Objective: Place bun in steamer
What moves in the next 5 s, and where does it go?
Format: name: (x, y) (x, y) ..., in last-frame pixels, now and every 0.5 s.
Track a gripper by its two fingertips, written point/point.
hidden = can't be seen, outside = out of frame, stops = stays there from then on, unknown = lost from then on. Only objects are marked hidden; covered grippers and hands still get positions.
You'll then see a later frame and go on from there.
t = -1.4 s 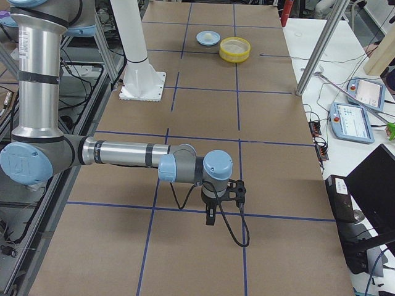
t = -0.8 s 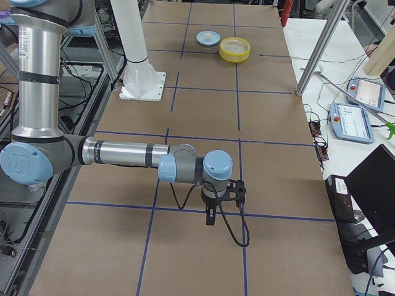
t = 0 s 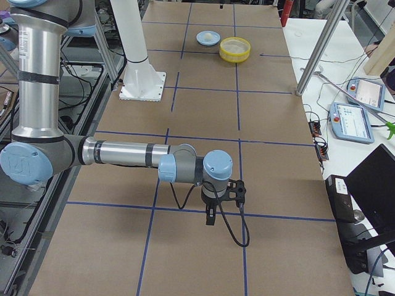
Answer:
white bun: (208, 37) (208, 37) (208, 37) (208, 37) (208, 37) (209, 36) (209, 35) (221, 34) (230, 35) (232, 41) (234, 47)
right gripper: (221, 9)/(222, 6) (217, 20)/(217, 17) (213, 31)/(213, 27) (210, 39)/(210, 36) (209, 39)/(209, 36) (209, 39)/(209, 36) (209, 38)/(209, 35) (221, 36)/(221, 33) (230, 37)/(230, 34) (232, 44)/(232, 40) (234, 50)/(234, 47)

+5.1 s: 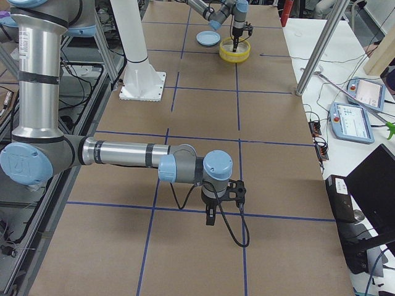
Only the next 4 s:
right gripper: (235, 51)/(235, 47) (239, 46)/(239, 42) (243, 40)/(243, 37) (240, 20)/(240, 17) outside outside outside outside outside

